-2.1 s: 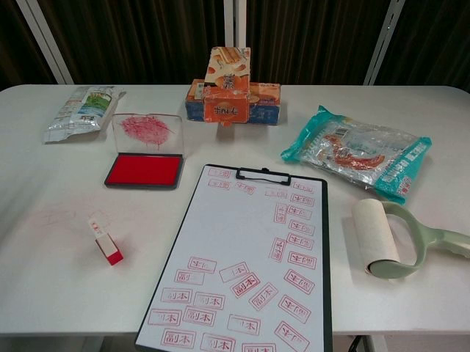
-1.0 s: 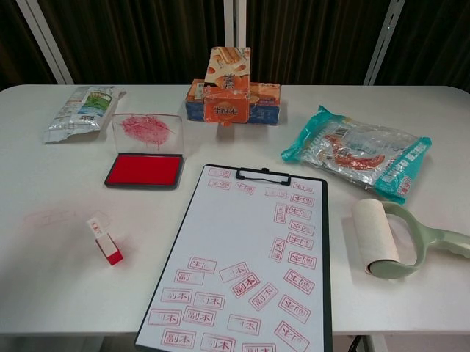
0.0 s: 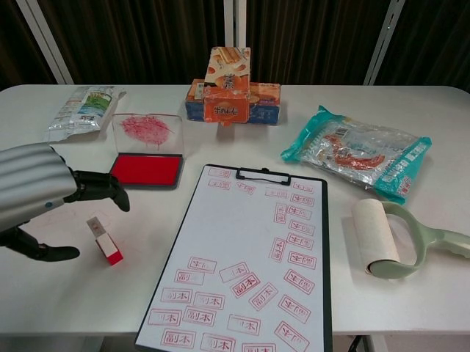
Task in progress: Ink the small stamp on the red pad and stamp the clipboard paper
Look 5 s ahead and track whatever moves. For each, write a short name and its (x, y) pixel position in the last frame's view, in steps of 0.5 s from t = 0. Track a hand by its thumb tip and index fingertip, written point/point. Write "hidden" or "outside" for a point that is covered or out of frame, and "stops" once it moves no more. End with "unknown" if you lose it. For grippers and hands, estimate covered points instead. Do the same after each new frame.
small white and red stamp: (105, 242) (105, 242) (104, 242) (104, 243) (103, 241) (104, 237) (118, 202) (136, 155) (143, 152) (145, 156) (145, 158)
silver and black robot hand: (77, 253)/(127, 209) (89, 254)/(123, 224) (94, 253)/(119, 232) (98, 252)/(116, 236) (98, 246)/(111, 232) (103, 243)/(111, 227) (119, 205)/(124, 189) (140, 157)/(142, 143) (147, 153)/(149, 140) (149, 157)/(153, 146) (151, 161)/(154, 150)

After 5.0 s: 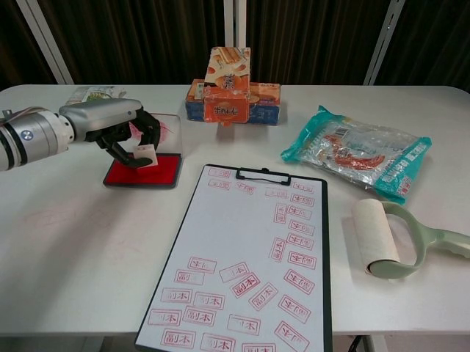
small white and red stamp: (145, 158) (142, 155) (145, 157) (152, 214) (186, 236) (217, 239) (239, 240) (251, 243) (251, 245) stops
silver and black robot hand: (151, 161)/(154, 150) (148, 158)/(151, 147) (149, 161)/(153, 147) (154, 220)/(162, 203) (188, 244)/(198, 227) (219, 247)/(229, 231) (242, 247)/(251, 231) (255, 250)/(263, 235) (255, 252)/(264, 236) stops

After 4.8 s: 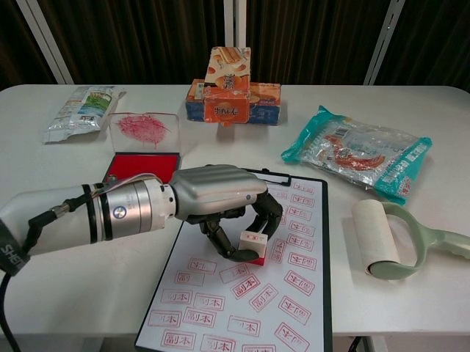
small white and red stamp: (253, 248) (249, 246) (240, 218) (164, 193) (95, 189) (78, 196) (75, 202) (77, 204) stops
silver and black robot hand: (257, 256)/(265, 240) (253, 254)/(261, 238) (245, 227)/(252, 210) (169, 200)/(176, 183) (99, 194)/(104, 178) (82, 200)/(87, 185) (80, 206)/(84, 192) (81, 209)/(85, 195) (81, 211)/(85, 197) (79, 212)/(84, 198) (76, 213)/(92, 191)

